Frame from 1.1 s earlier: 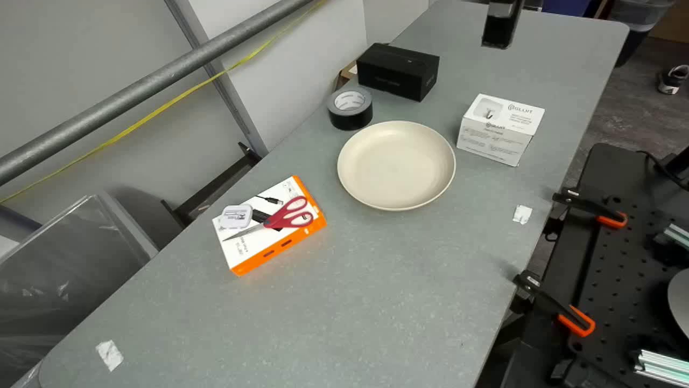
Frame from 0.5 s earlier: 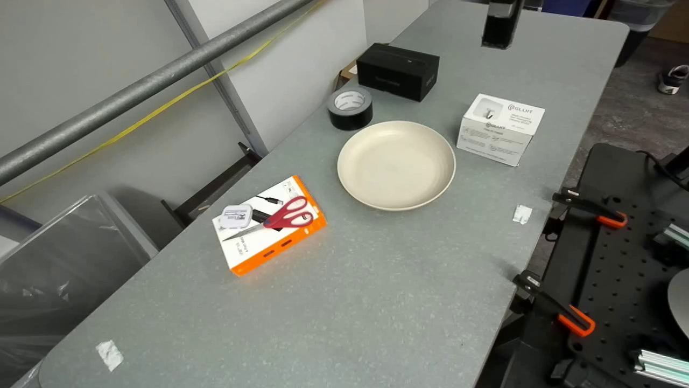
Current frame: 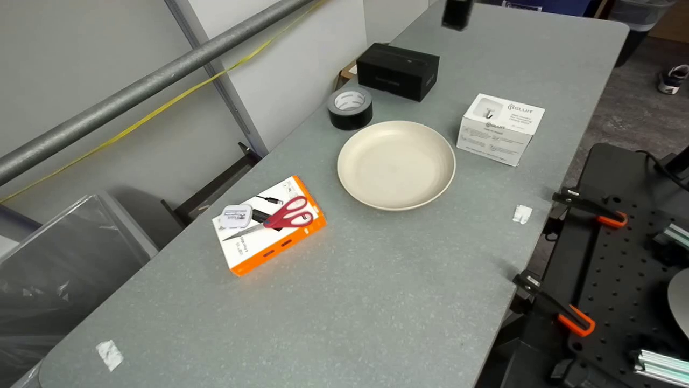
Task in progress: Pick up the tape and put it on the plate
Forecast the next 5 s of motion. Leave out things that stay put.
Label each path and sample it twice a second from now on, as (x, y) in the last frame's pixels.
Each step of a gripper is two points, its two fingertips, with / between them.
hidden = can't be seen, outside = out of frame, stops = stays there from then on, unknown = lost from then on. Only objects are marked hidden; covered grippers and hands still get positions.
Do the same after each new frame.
black duct tape roll: (350, 109) (350, 109) (350, 109) (350, 109) (350, 109) (350, 109) (350, 109) (349, 109) (344, 105) (337, 87) (354, 97)
black two-finger gripper: (452, 28)/(464, 4) (383, 21)/(408, 0) (363, 27)/(398, 5) (338, 57)/(376, 34) (320, 79)/(356, 57) (318, 93)/(354, 73) (325, 115)/(356, 98) (322, 121)/(344, 109) (323, 110)/(332, 105) (313, 93)/(324, 87) (329, 106)/(341, 99)

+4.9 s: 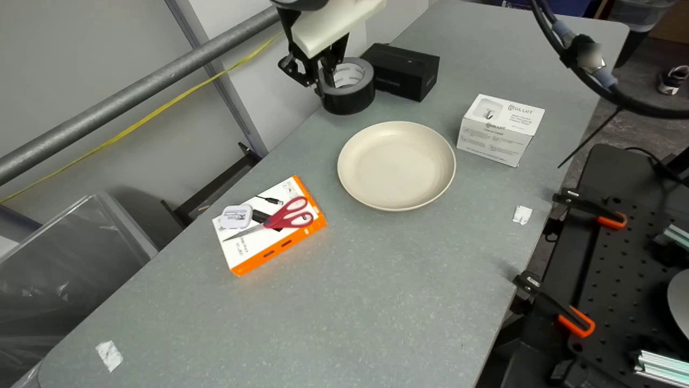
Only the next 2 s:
black duct tape roll: (346, 86) (376, 127) (392, 155) (390, 160) (390, 161)
black two-finger gripper: (321, 95)/(333, 87) (352, 135)/(363, 129) (368, 162)/(379, 157) (366, 165)/(377, 161) (359, 161)/(390, 147)

